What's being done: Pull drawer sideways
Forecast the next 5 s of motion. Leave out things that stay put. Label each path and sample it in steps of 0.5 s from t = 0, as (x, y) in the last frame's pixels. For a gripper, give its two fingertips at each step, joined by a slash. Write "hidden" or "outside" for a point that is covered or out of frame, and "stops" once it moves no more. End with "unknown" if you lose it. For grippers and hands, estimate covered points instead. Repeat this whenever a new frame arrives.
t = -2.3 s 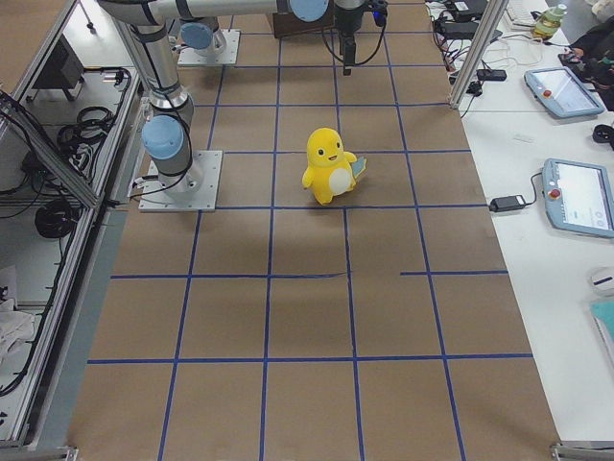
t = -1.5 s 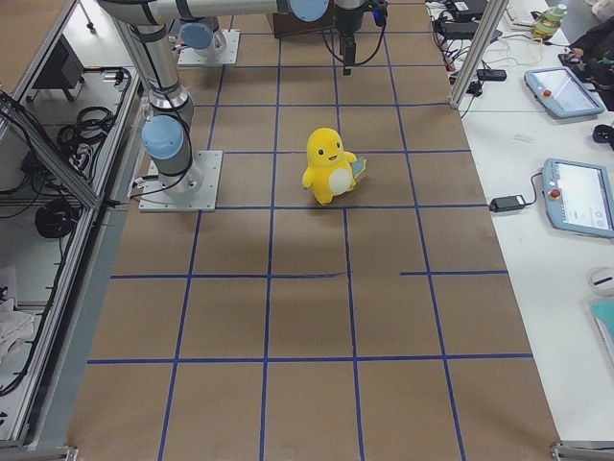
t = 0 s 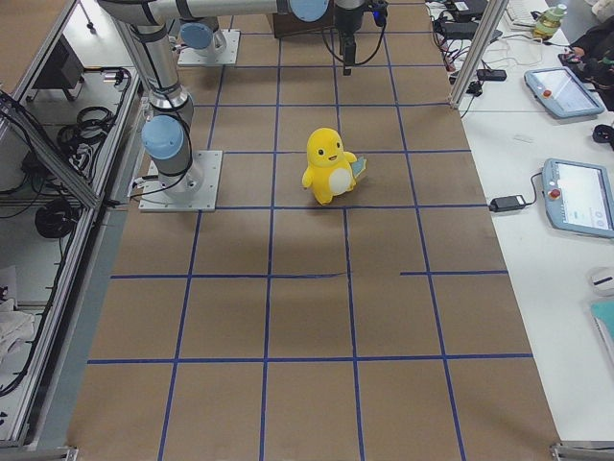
robot's left gripper: outside outside outside outside outside/(334, 3) outside/(332, 12) outside/(331, 8) outside/(330, 8) outside/(329, 6) stops

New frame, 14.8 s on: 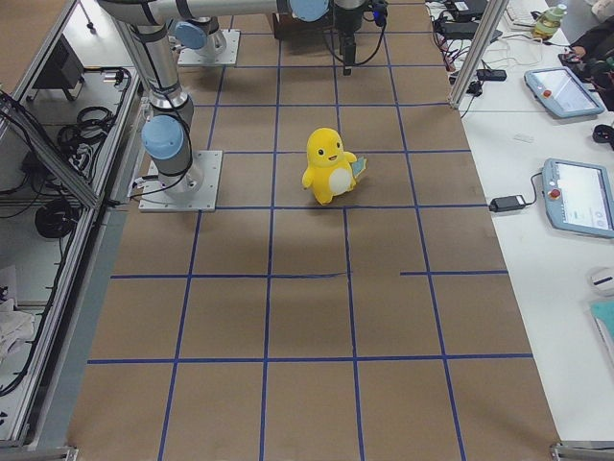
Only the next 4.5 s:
robot's left gripper: (325, 7)/(327, 11) (327, 8)/(328, 12) (328, 10)/(329, 14) (329, 13)/(330, 17) (330, 11)/(332, 15) (332, 1)/(338, 20) outside/(348, 10) outside outside outside

